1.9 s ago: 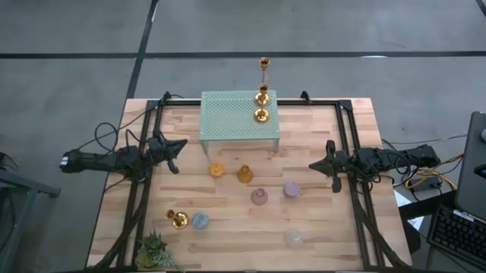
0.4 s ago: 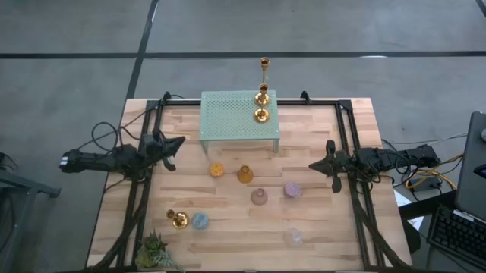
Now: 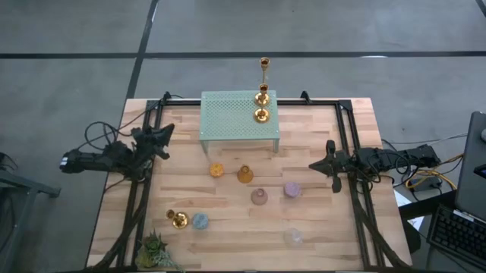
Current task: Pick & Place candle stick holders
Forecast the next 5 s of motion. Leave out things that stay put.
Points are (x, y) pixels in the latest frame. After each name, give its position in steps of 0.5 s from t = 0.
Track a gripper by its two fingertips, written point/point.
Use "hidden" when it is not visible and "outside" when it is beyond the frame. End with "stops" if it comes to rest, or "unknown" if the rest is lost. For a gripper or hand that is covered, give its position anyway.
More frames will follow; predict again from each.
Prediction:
robot's left gripper: (176, 127)/(176, 127) (184, 152)/(184, 152) (169, 166)/(169, 166) (169, 179)/(169, 182) (163, 190)/(162, 193) (167, 201)/(166, 205) (172, 209)/(171, 218) (176, 217)/(173, 226) (181, 216)/(178, 225) (182, 217)/(179, 223) (182, 218)/(182, 218)

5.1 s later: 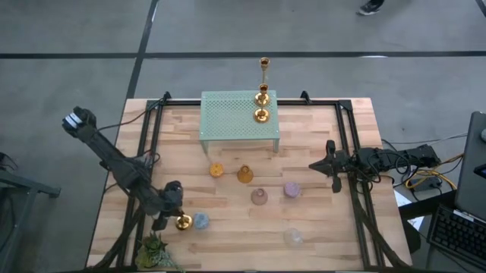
short gold candlestick holder: (181, 219) (198, 192) (216, 165) (231, 134) (234, 118) stops
robot's left gripper: (184, 216)/(183, 217) (189, 196)/(189, 198) (210, 161)/(210, 163) (230, 130)/(231, 132) (235, 115)/(235, 116) (234, 113)/(235, 115) (232, 110)/(236, 118) (233, 109)/(238, 117) (232, 109)/(236, 118) stops

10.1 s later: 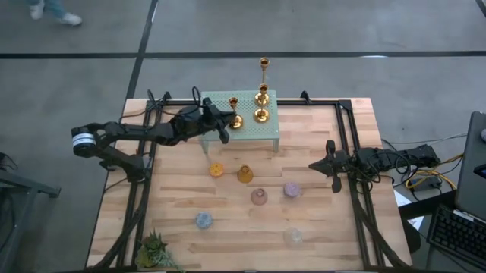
short gold candlestick holder: (235, 114) (238, 118) (252, 123) (261, 123) stops
robot's left gripper: (235, 112)/(236, 113) (238, 116)/(239, 116) (252, 120)/(252, 121) (262, 120)/(262, 121) (263, 120)/(264, 121) (262, 120)/(263, 122) (260, 118)/(263, 125) (257, 116)/(260, 124) (256, 117)/(259, 125) (247, 114)/(250, 122) (221, 118)/(225, 126)

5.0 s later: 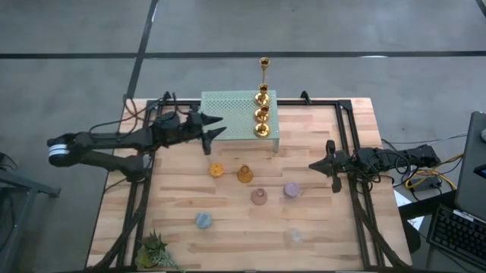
robot's left gripper: (221, 118)/(225, 126) (218, 146)/(218, 155) (220, 169)/(217, 179) (222, 183)/(219, 193) (225, 188)/(222, 197) (225, 189)/(222, 199) (224, 193)/(220, 202) (232, 196)/(231, 205) (250, 200)/(248, 214) (250, 193)/(250, 208) (249, 190)/(250, 204)

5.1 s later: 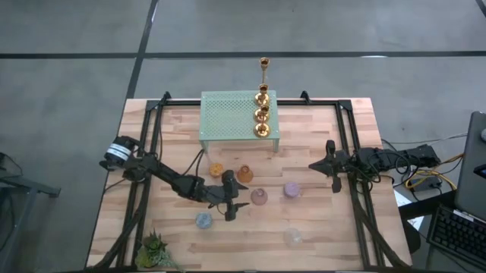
pink glass candle holder: (259, 196) (259, 196) (259, 196) (259, 195) (259, 194) (258, 194) (257, 191) (250, 182) (239, 168) (227, 154) (222, 138)
robot's left gripper: (249, 190)/(250, 204) (252, 188)/(255, 202) (260, 186)/(264, 200) (263, 183)/(267, 197) (264, 188)/(266, 195) (265, 187)/(266, 194) (264, 185)/(266, 192) (259, 179)/(261, 186) (249, 167)/(251, 174) (233, 150)/(236, 157) (226, 129)/(230, 135)

